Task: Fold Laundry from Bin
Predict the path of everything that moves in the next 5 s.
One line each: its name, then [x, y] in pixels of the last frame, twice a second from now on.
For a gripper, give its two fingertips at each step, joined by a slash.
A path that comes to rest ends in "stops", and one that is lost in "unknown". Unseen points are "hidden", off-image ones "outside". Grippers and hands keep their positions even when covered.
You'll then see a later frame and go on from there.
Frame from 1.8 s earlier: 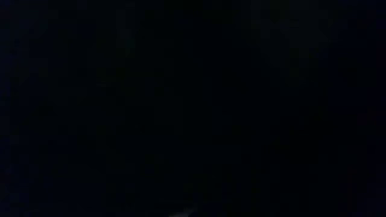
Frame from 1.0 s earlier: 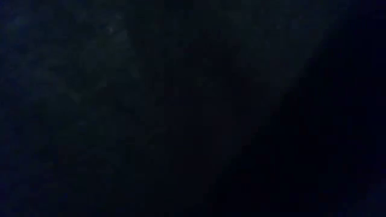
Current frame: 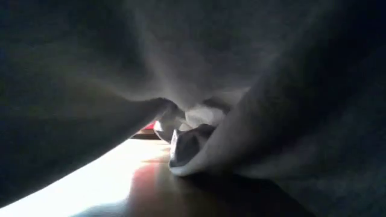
gray t-shirt: [196, 99] [194, 138] [192, 149] [190, 146] [189, 148] [188, 153] [188, 153] [188, 153] [188, 153] [188, 153] [194, 152]
robot's left gripper: [186, 51]/[186, 51] [182, 47]/[182, 47] [183, 65]/[183, 65] [186, 66]/[187, 66] [182, 46]/[187, 49] [153, 80]/[151, 79] [138, 74]/[132, 67] [147, 49]/[137, 45] outside outside outside
robot's right gripper: [198, 57]/[198, 57] [192, 39]/[192, 39] [196, 47]/[197, 48] [199, 56]/[200, 56] [218, 52]/[222, 53] [224, 40]/[223, 51] [228, 57]/[217, 66] [205, 48]/[198, 62] [127, 76]/[139, 83] [43, 107]/[77, 107] [42, 136]/[73, 130]

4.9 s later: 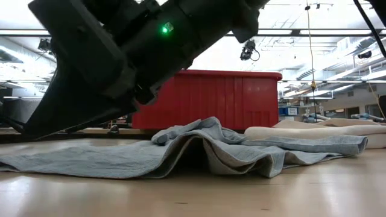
gray t-shirt: [188, 153] [219, 152] [250, 151] [277, 147] [273, 143] [271, 144] [253, 132] [231, 116] [208, 105] [174, 110] [144, 123]
robot's left gripper: outside outside outside [163, 35]/[161, 31] [180, 97]/[176, 99] [199, 121]/[193, 130] [173, 105]/[173, 105] [151, 37]/[151, 37] outside outside outside
robot's right gripper: [40, 130]/[73, 127] [65, 167]/[86, 155] [228, 182]/[224, 183] outside outside outside outside outside outside outside [307, 90]/[297, 82]

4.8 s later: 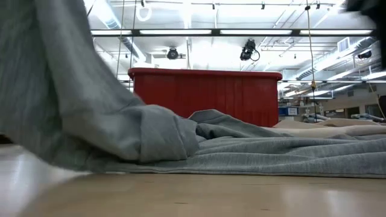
gray t-shirt: [145, 124] [144, 122] [143, 120] [142, 118] [135, 115] [136, 127] [150, 130] [165, 136] [178, 151] stops
robot's left gripper: outside outside outside outside outside outside outside outside [113, 81]/[122, 78] [122, 109]/[133, 109] [134, 111]/[146, 112]
robot's right gripper: outside/[379, 73] [246, 116]/[243, 110] [219, 119]/[217, 116] [161, 58]/[161, 58] [134, 3]/[134, 3] [101, 48]/[101, 49] [112, 39]/[118, 47] [154, 18]/[158, 30] [169, 24]/[168, 39] [217, 41]/[212, 56] [243, 18]/[234, 37]

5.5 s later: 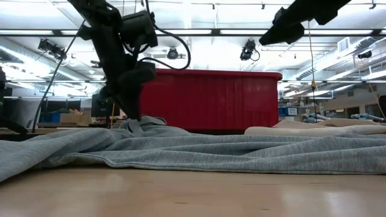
gray t-shirt: [178, 151] [173, 149] [168, 146] [166, 145] [169, 148] [172, 150] [172, 150] [172, 150] [173, 150] [174, 149] [170, 143]
robot's left gripper: [136, 121]/[138, 121] [113, 84]/[113, 84] [50, 87]/[50, 87] [32, 90]/[31, 90] [40, 85]/[27, 92] [60, 85]/[48, 92] [58, 85]/[48, 92] [75, 81]/[69, 88] [127, 108]/[133, 113] [129, 138]/[130, 141] [132, 70]/[132, 70]
robot's right gripper: [278, 27]/[262, 44] [295, 22]/[275, 41] [328, 45]/[294, 64] [340, 99]/[308, 106] [336, 130]/[322, 124] [369, 147]/[358, 138] outside/[385, 151] [367, 95]/[367, 95] [347, 106]/[344, 103] [340, 106]/[337, 102] [344, 108]/[341, 104]

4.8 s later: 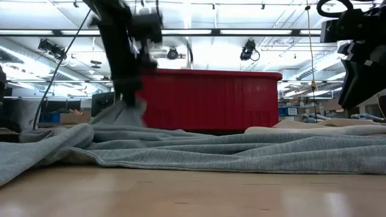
gray t-shirt: [175, 149] [163, 135] [175, 143] stops
robot's left gripper: [133, 106]/[133, 107] [111, 61]/[112, 61] [105, 67]/[108, 75] [101, 77]/[106, 81] [70, 72]/[45, 65] [35, 121]/outside [13, 160]/outside [16, 116]/[14, 116] [47, 127]/[2, 133] [43, 160]/outside [26, 160]/[23, 161]
robot's right gripper: [346, 108]/[343, 105] [336, 107]/[331, 104] [347, 111]/[332, 111] outside/[355, 115] [377, 165]/[353, 144] [373, 163]/[363, 153] [368, 159]/[367, 157] [373, 162]/[370, 160] [371, 162]/[367, 158] [367, 160]/[362, 156] [367, 160]/[362, 156]

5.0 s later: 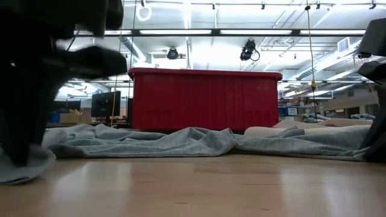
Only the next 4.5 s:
gray t-shirt: [175, 145] [118, 124] [133, 90] [131, 90] [130, 90] [128, 91] [128, 92] [182, 83] [193, 84] [166, 135]
robot's left gripper: [26, 160]/[23, 161] outside outside outside outside outside outside outside outside outside
robot's right gripper: [367, 160]/[362, 156] outside outside outside outside outside outside outside outside outside

